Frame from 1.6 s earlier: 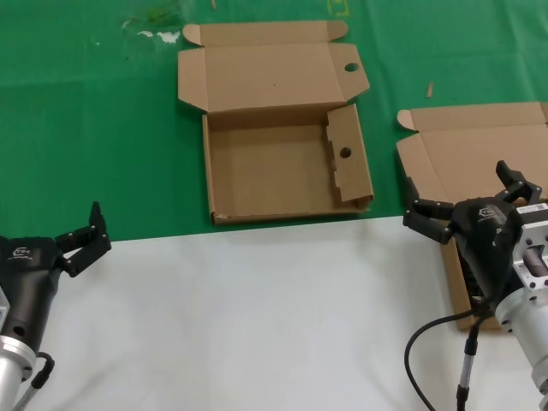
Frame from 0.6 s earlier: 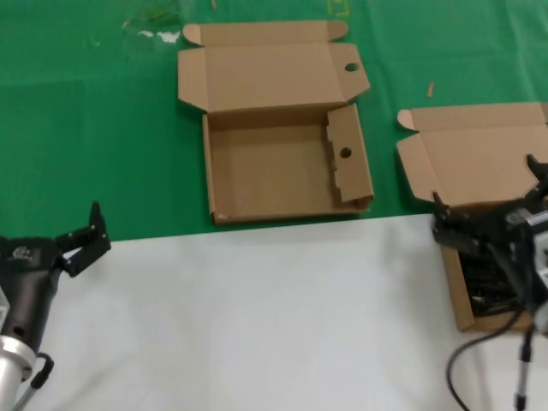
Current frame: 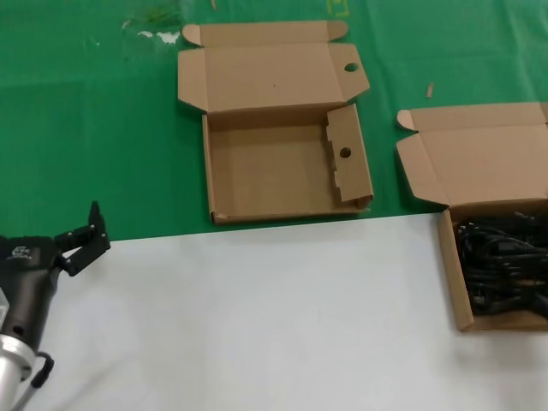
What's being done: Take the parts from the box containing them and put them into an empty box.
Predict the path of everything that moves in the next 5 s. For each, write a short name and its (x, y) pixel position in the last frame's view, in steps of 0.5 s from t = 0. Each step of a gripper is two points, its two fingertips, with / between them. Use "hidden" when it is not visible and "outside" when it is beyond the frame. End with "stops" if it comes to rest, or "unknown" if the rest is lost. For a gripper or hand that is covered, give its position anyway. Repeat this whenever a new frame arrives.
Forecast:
bundled black power cable: (522, 248) (522, 248) (523, 248) (524, 246) (526, 242) (527, 235) (529, 226) (528, 236) (527, 247) (527, 240) (527, 238)
robot's right gripper: (542, 298)/outside outside (538, 272)/outside (545, 277)/outside (544, 263)/outside outside outside outside (544, 282)/outside (546, 270)/outside outside

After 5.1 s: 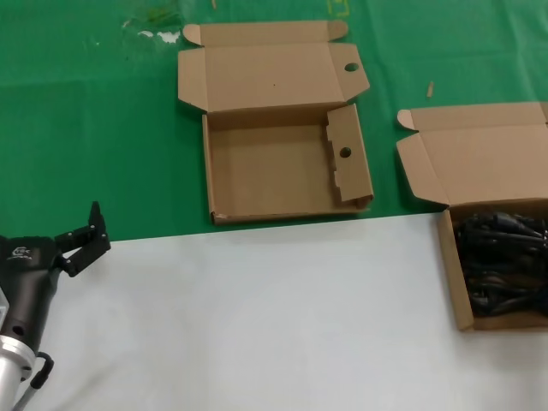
bundled black power cable: (527, 237) (426, 210) (316, 177) (275, 152) (278, 151) (277, 159) (276, 168) stops
robot's right gripper: (546, 256)/outside (469, 226)/(475, 214) (310, 192)/(314, 181) (290, 157)/(292, 145) (294, 156)/(297, 141) (293, 162)/(299, 135) (281, 170)/(301, 113) (272, 166)/(321, 93) (288, 154)/(359, 90) (327, 151)/(410, 107) (384, 166)/(472, 143)

